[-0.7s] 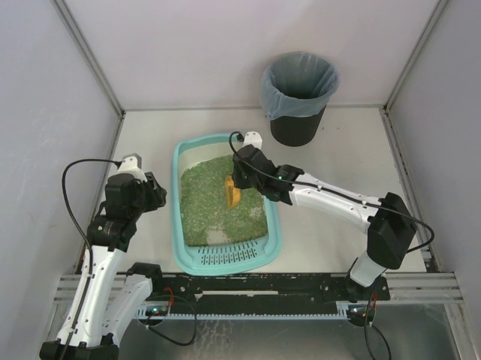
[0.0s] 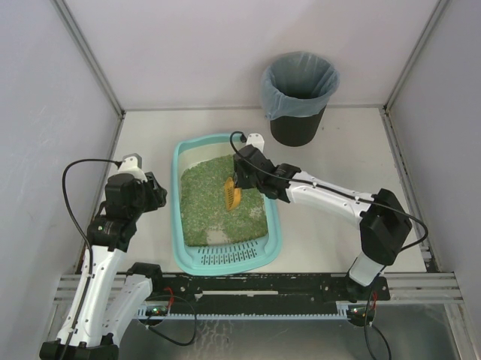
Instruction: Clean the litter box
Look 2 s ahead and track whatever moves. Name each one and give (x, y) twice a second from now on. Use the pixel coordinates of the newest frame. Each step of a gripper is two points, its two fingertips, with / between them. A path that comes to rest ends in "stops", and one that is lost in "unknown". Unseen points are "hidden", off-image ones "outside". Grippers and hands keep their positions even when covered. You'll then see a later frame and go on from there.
robot's left gripper: (155, 193)/(166, 190) (155, 193)/(166, 190) (154, 192)/(165, 190) (149, 189)/(170, 187) (136, 197)/(163, 192)
robot's right gripper: (236, 177)/(243, 177) (249, 159)/(265, 158) (274, 171)/(295, 167) (296, 192)/(320, 187) (321, 201)/(345, 202)

